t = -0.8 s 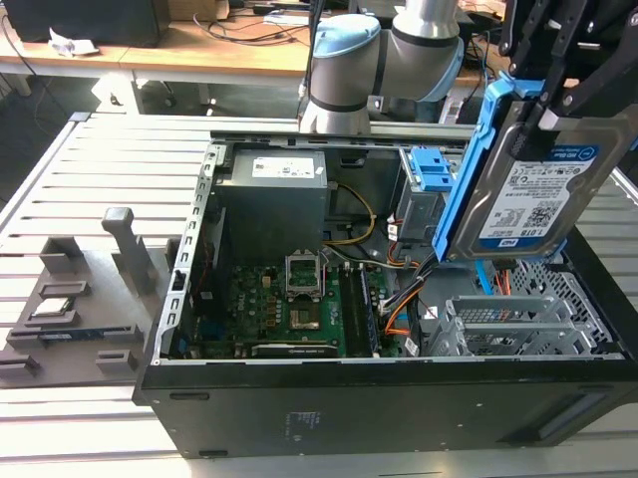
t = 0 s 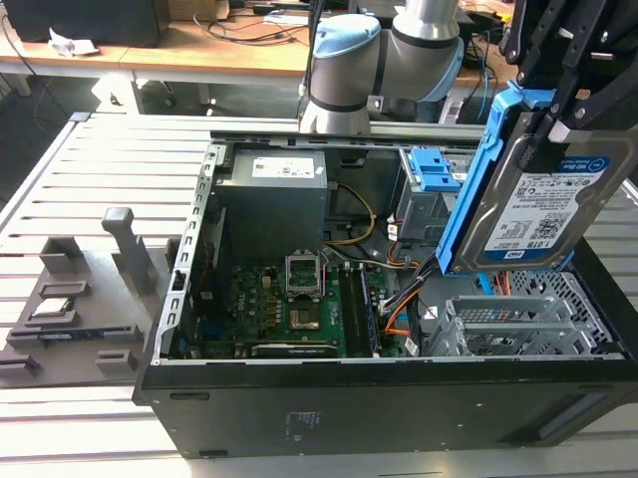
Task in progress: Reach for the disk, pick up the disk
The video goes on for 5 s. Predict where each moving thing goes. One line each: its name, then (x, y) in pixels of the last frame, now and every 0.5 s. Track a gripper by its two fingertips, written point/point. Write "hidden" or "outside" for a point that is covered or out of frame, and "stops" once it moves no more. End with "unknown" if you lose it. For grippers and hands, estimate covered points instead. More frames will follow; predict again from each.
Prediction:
hard disk in blue caddy: (539, 187) (540, 193) (540, 199) (540, 204) (540, 210) (541, 218) (543, 226) (544, 233) (544, 238) stops
black robot gripper: (538, 169)/(532, 155) (539, 176)/(533, 162) (539, 183)/(533, 169) (539, 189)/(533, 175) (539, 196)/(533, 182) (540, 204)/(534, 191) (542, 213)/(536, 199) (543, 221)/(537, 207) (543, 227)/(537, 213) stops

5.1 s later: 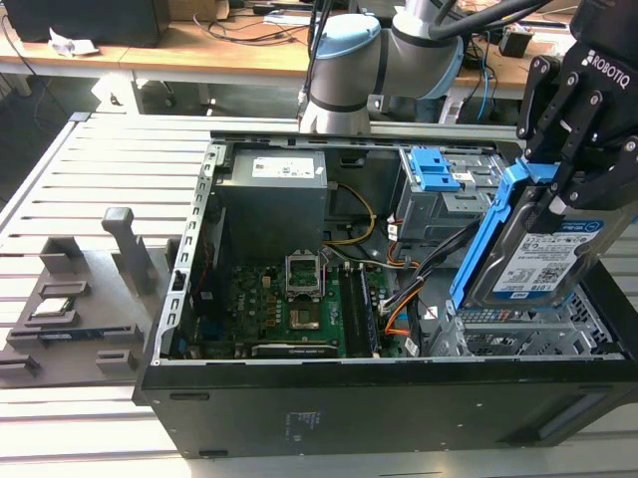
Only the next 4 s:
hard disk in blue caddy: (541, 241) (543, 239) (546, 237) (548, 235) (550, 232) (551, 235) (552, 239) (554, 243) (554, 245)
black robot gripper: (540, 230)/(534, 216) (543, 228)/(537, 214) (545, 226)/(539, 212) (547, 224)/(541, 210) (550, 222)/(544, 209) (551, 225)/(545, 211) (552, 229)/(546, 216) (554, 234)/(548, 220) (554, 236)/(548, 222)

